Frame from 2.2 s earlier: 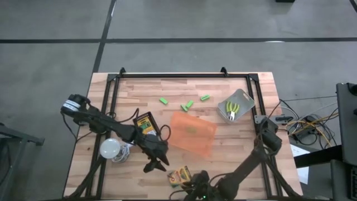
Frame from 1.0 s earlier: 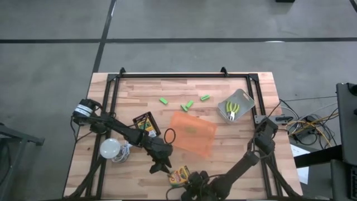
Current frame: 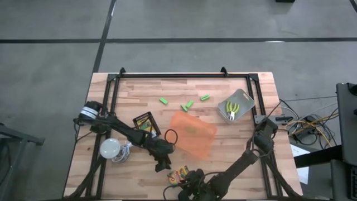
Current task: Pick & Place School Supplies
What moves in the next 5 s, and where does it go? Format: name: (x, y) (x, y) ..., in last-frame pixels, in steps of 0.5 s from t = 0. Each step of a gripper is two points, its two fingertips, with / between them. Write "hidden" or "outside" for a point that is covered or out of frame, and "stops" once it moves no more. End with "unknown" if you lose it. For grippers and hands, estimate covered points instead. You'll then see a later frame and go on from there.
yellow crayon box: (179, 176) (179, 176) (181, 175) (181, 175) (180, 176) (180, 175) (179, 174) (177, 169) (177, 165) stops
translucent orange pouch: (192, 133) (193, 133) (195, 127) (197, 123) stops
robot's left gripper: (172, 165)/(171, 170) (179, 161)/(178, 167) (182, 142)/(182, 149) (183, 135)/(183, 141) (174, 152)/(174, 158) (174, 153)/(174, 159) (174, 158)/(174, 164) (172, 161)/(173, 167) (174, 158)/(174, 164) stops
robot's right gripper: (178, 183)/(179, 181) (179, 181)/(180, 180) (185, 173)/(187, 172) (185, 173)/(186, 172) (181, 177)/(182, 175) (180, 176)/(182, 174) (180, 177)/(181, 175) (177, 167)/(178, 166) (177, 171)/(178, 169) (178, 172)/(179, 171) (178, 173)/(180, 171)

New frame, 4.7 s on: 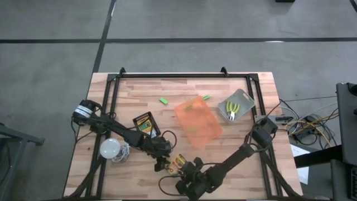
robot's left gripper: (171, 157)/(171, 163) (173, 158)/(173, 164) (172, 159)/(172, 165) (172, 159)/(172, 165) (172, 159)/(172, 165) (171, 161)/(171, 167) (171, 161)/(171, 167) (174, 162)/(174, 168) stops

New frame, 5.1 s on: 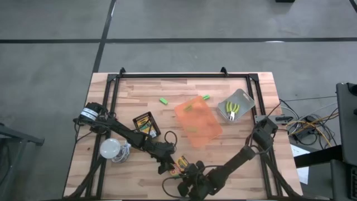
robot's left gripper: (176, 163)/(176, 168) (177, 163)/(177, 168) (175, 159)/(176, 164) (174, 158)/(174, 164) (174, 157)/(175, 162) (174, 156)/(174, 162) (174, 157)/(174, 163) (175, 160)/(175, 165) (175, 160)/(175, 166) (173, 166)/(171, 172) (170, 161)/(167, 165)

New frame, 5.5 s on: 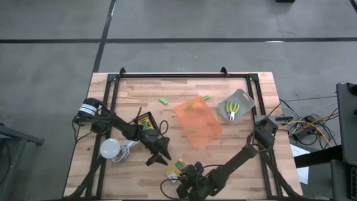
robot's left gripper: (172, 160)/(169, 165) (173, 162)/(170, 167) (173, 162)/(171, 167) (172, 163)/(170, 167) (173, 162)/(171, 167) (173, 162)/(172, 167) (174, 164)/(172, 169) (175, 169)/(172, 174) (174, 170)/(173, 173) (175, 169)/(174, 172) (178, 167)/(177, 168)

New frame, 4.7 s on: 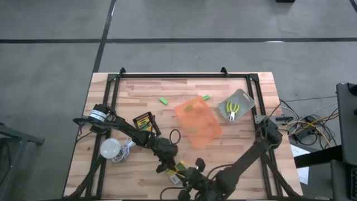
yellow crayon box: (178, 172) (181, 167) (167, 137) (155, 125) (147, 127) stops
robot's left gripper: (176, 170)/(175, 172) (179, 166)/(179, 167) (174, 138)/(174, 139) (146, 119)/(147, 119) (143, 124)/(144, 124) (147, 129)/(148, 130) (146, 130)/(147, 131) stops
robot's right gripper: (176, 174)/(176, 172) (181, 165)/(182, 164) (196, 159)/(197, 157) (201, 155)/(202, 154) stops

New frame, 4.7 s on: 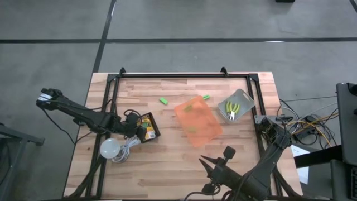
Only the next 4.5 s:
robot's left gripper: (145, 131)/(147, 132) (144, 131)/(148, 132) (143, 131)/(148, 131) (140, 129)/(145, 129) (151, 117)/(151, 123) (149, 111)/(148, 118) (147, 93)/(149, 101) (146, 71)/(149, 79) (155, 76)/(157, 84) (161, 87)/(160, 94)
robot's right gripper: (200, 157)/(201, 156) (200, 157)/(201, 156) (200, 158)/(201, 156) (200, 157)/(201, 156) (200, 154)/(201, 152) (206, 141)/(207, 139) (215, 114)/(216, 112) (225, 91)/(227, 89) (226, 79)/(228, 77) (227, 79)/(229, 78)

